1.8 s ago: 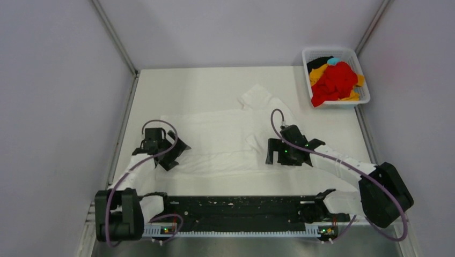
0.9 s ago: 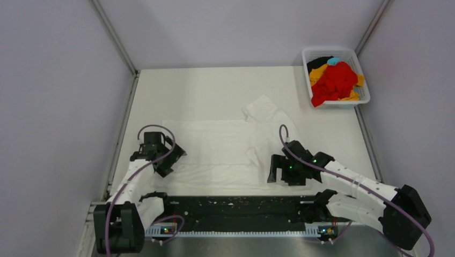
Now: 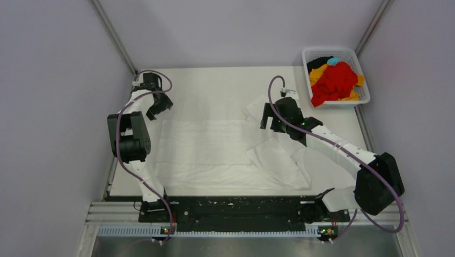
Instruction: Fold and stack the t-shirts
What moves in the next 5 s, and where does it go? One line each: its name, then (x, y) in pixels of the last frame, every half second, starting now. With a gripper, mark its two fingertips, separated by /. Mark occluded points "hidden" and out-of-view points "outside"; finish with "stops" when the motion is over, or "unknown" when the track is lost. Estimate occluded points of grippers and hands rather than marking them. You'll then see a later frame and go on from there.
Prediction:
white t-shirt: (235, 153) (235, 153) (235, 153) (235, 153) (235, 153) (235, 153) (235, 153) (235, 153) (234, 155) (233, 160) (232, 166)
robot's left gripper: (156, 118)/(168, 109) (161, 122)/(168, 117) (162, 124)/(166, 121) (164, 123)/(164, 123) (165, 124)/(165, 124) (166, 123)/(166, 123) (166, 123)/(166, 123) (167, 122)/(167, 122) (166, 129)/(166, 129) (160, 135)/(160, 135) (160, 146)/(160, 146)
robot's right gripper: (263, 122)/(283, 125) (264, 121)/(284, 124) (263, 124)/(283, 126) (259, 114)/(279, 116) (252, 93)/(268, 92) (253, 97)/(267, 95) (264, 100)/(268, 100) (266, 102)/(266, 103) (273, 112)/(273, 112) (281, 129)/(282, 129) (287, 150)/(287, 150)

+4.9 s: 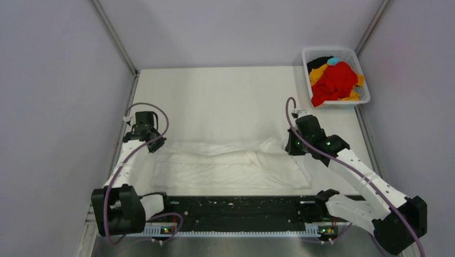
white t-shirt: (232, 166) (232, 166) (232, 167) (232, 167) (232, 167) (232, 167) (232, 167) (232, 168) (234, 162) (234, 148) (242, 131)
robot's left gripper: (160, 145)/(160, 145) (159, 151)/(159, 150) (147, 151)/(161, 135) (166, 146)/(179, 131) (167, 146)/(181, 133) (170, 144)/(185, 132) (171, 145)/(186, 132) (171, 146)/(186, 133) (183, 157)/(199, 146) (189, 156)/(205, 145) (220, 156)/(236, 146)
robot's right gripper: (287, 149)/(287, 149) (286, 163)/(289, 163) (274, 167)/(293, 168) (261, 158)/(279, 158) (260, 183)/(275, 177) (261, 177)/(277, 173) (243, 183)/(255, 175) (245, 174)/(260, 168) (266, 158)/(283, 165) (262, 116)/(277, 124) (247, 83)/(260, 90)

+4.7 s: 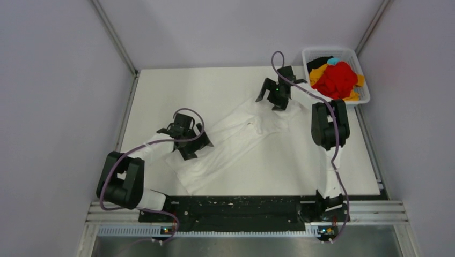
white t-shirt: (234, 141) (245, 128) (245, 125) (245, 124) (245, 124) (245, 124) (245, 125) (246, 133) (246, 129) (245, 118) (245, 114)
robot's left gripper: (197, 156)/(213, 146) (239, 157)/(255, 147) (246, 154)/(264, 147) (214, 165)/(233, 161) (221, 182)/(232, 180) (228, 181)/(229, 181) (230, 182)/(230, 182) (230, 187)/(230, 187) (227, 177)/(227, 177) (231, 133)/(231, 133) (227, 121)/(227, 121)
robot's right gripper: (257, 102)/(272, 109) (239, 74)/(250, 82) (228, 72)/(240, 78) (255, 83)/(272, 88) (269, 148)/(287, 154) (268, 168)/(284, 172) (268, 178)/(278, 180) (272, 185)/(273, 185) (271, 175)/(271, 175) (268, 136)/(268, 136) (265, 121)/(265, 121)

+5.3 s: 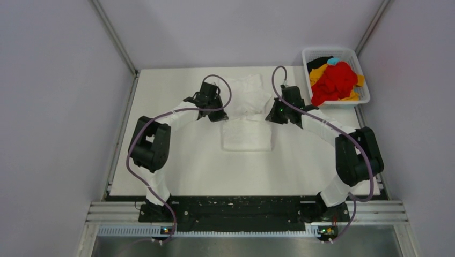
robot's left gripper: (227, 118)/(227, 118) (217, 117)/(232, 111) (209, 128)/(225, 121) (202, 143)/(218, 134) (205, 147)/(221, 137) (205, 148)/(221, 138) (208, 148)/(223, 139) (217, 146)/(225, 140) (224, 145)/(227, 143) (226, 144)/(226, 144) (223, 153)/(223, 153)
robot's right gripper: (267, 119)/(267, 119) (260, 113)/(271, 116) (250, 118)/(265, 122) (236, 109)/(251, 112) (239, 106)/(254, 108) (235, 116)/(250, 117) (231, 90)/(247, 93) (262, 118)/(278, 123) (265, 135)/(278, 140) (266, 138)/(273, 140) (268, 152)/(268, 152)

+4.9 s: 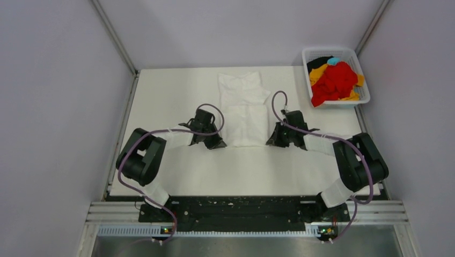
white t-shirt: (244, 110) (247, 133) (246, 136) (246, 130) (245, 126) (245, 127) (245, 128) (245, 129) (245, 129) (241, 126) (210, 114)
robot's left gripper: (226, 146)/(226, 146) (216, 156)/(216, 156) (219, 124)/(219, 124) (221, 103)/(221, 103) (224, 102)/(224, 102) (216, 101)/(232, 94) (234, 125)/(247, 118) (229, 140)/(242, 133) (221, 125)/(233, 121) (230, 128)/(230, 128) (185, 113)/(185, 113)
robot's right gripper: (267, 143)/(267, 143) (269, 162)/(269, 162) (272, 130)/(272, 130) (271, 106)/(272, 106) (270, 108)/(270, 109) (265, 95)/(281, 104) (243, 130)/(252, 137) (247, 141)/(256, 149) (258, 134)/(270, 138) (264, 138)/(277, 142) (268, 135)/(284, 138)

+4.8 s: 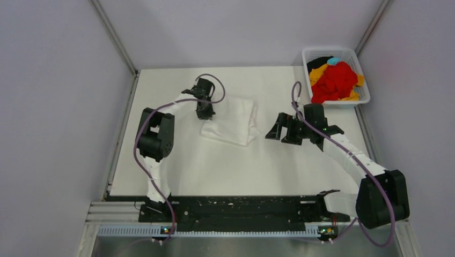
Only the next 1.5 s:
white t-shirt: (230, 121) (170, 100) (156, 94) (156, 94)
robot's left gripper: (209, 118)/(209, 118) (150, 97)/(150, 97) (128, 100)/(143, 93) (163, 93)/(180, 84)
robot's right gripper: (267, 136)/(281, 140) (272, 129)/(289, 133) (277, 128)/(296, 132) (289, 132)/(308, 139)

